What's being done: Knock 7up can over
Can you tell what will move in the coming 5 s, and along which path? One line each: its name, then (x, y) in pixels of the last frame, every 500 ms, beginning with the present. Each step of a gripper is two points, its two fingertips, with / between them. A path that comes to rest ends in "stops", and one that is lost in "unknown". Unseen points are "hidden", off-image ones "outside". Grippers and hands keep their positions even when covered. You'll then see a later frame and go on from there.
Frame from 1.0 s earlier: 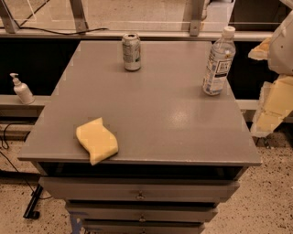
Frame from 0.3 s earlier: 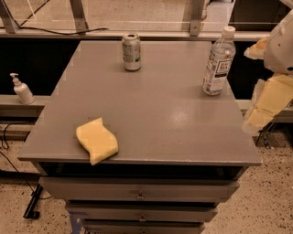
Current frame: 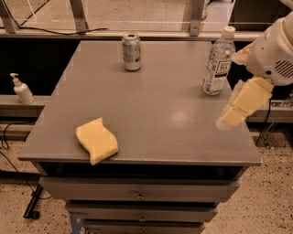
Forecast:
robot gripper: (223, 125)/(233, 58) (187, 128)/(211, 72) (170, 124)/(202, 74) (164, 116)/(199, 69) (150, 106)/(190, 64) (139, 86)/(181, 51) (131, 70)/(173, 43) (123, 64)/(163, 40) (115, 59)/(153, 38) (112, 57)/(143, 39) (116, 56)/(133, 44)

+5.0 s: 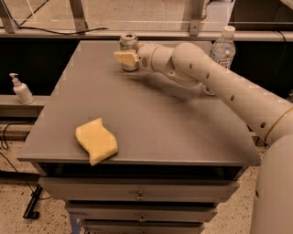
7up can: (130, 52) (134, 52) (141, 47) (148, 35) (150, 29) (151, 56) (151, 84) (154, 95) (156, 101) (152, 106) (148, 110)
robot gripper: (116, 56)/(133, 44) (123, 56)/(135, 45) (130, 51)/(141, 41) (136, 41)/(146, 31) (138, 37)/(149, 27) (140, 65)/(150, 54) (142, 94)/(152, 81) (145, 105)/(154, 92) (148, 112)/(157, 98) (144, 116)/(160, 94) (141, 121)/(164, 90)

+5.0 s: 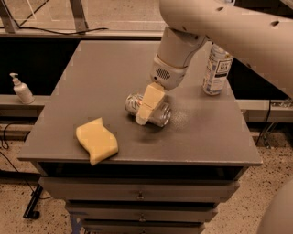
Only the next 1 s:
robot gripper: (141, 121)/(164, 90) (152, 114)/(180, 79) (163, 106)/(196, 69)

